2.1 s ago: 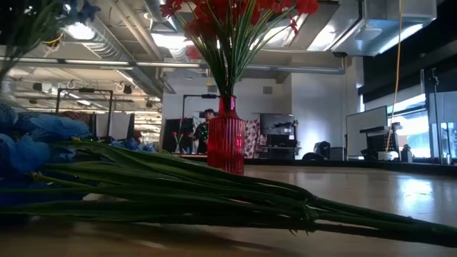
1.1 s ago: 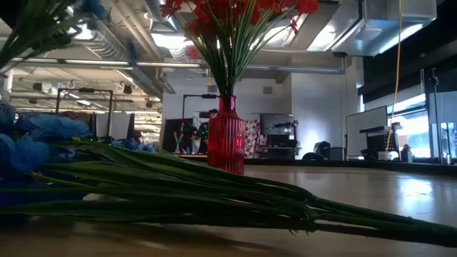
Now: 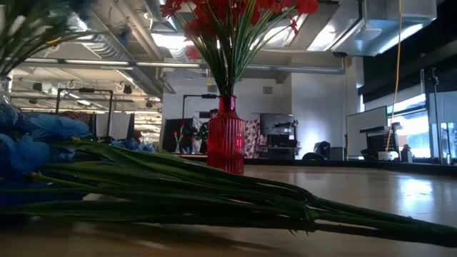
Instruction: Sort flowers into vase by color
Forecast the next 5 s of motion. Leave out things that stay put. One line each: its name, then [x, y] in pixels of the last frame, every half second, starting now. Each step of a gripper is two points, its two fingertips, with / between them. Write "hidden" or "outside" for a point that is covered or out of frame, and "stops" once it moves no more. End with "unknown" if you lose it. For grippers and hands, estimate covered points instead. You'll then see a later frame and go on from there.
blue flower bunch: [149, 152] [149, 152] [149, 152] [149, 152] [149, 152] [149, 152] [149, 152] [149, 152] [149, 152] [146, 147] [151, 73]
robot's left gripper: [26, 16]/outside outside outside outside [168, 19]/[168, 19] [164, 96]/[174, 94] [156, 119]/[170, 118] [154, 155]/[165, 153] [145, 165]/[152, 163] [146, 161]/[146, 161] [167, 73]/[167, 73]

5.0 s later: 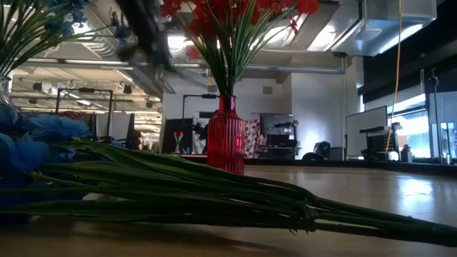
blue flower bunch: [39, 41] [39, 41] [39, 41] [39, 41] [39, 41] [39, 41] [39, 42] [39, 43] [40, 44] [34, 49] [44, 53]
blue flower bunch: [151, 73] hidden hidden hidden hidden hidden hidden hidden [14, 6] [23, 13] [31, 18]
clear ribbed glass vase: [4, 128] [4, 128] [4, 128] [4, 128] [4, 128] [4, 128] [4, 128] [4, 128] [4, 128] [13, 129] [21, 129]
robot's left gripper: [167, 73]/[167, 73] outside outside outside outside outside outside outside outside outside outside

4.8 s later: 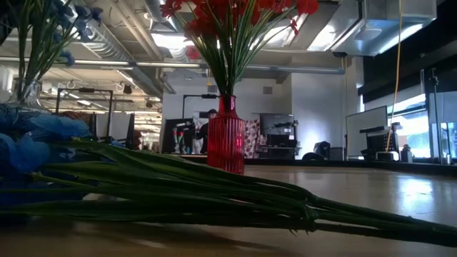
blue flower bunch: [30, 16] [33, 21] [38, 30] [42, 38] [46, 44] stops
blue flower bunch: [164, 184] [164, 184] [164, 184] [164, 184] [164, 184] [164, 184] [164, 184] [168, 191] [153, 187] [101, 148] hidden
robot's left gripper: outside outside outside [49, 43]/[44, 39] [32, 25]/[23, 11] outside outside outside outside outside outside
robot's right gripper: outside outside outside outside outside outside/[295, 13] outside/[287, 25] [214, 94]/[219, 148] [156, 144]/[189, 147] [141, 192]/[152, 189] outside

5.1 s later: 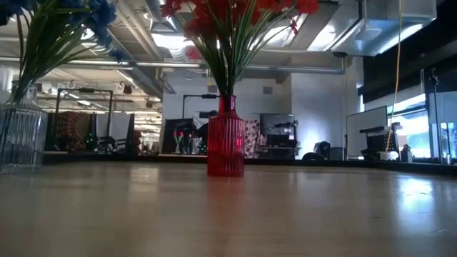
blue flower bunch: hidden hidden hidden hidden hidden hidden [16, 14] [25, 23] [34, 32] [38, 39] [39, 45]

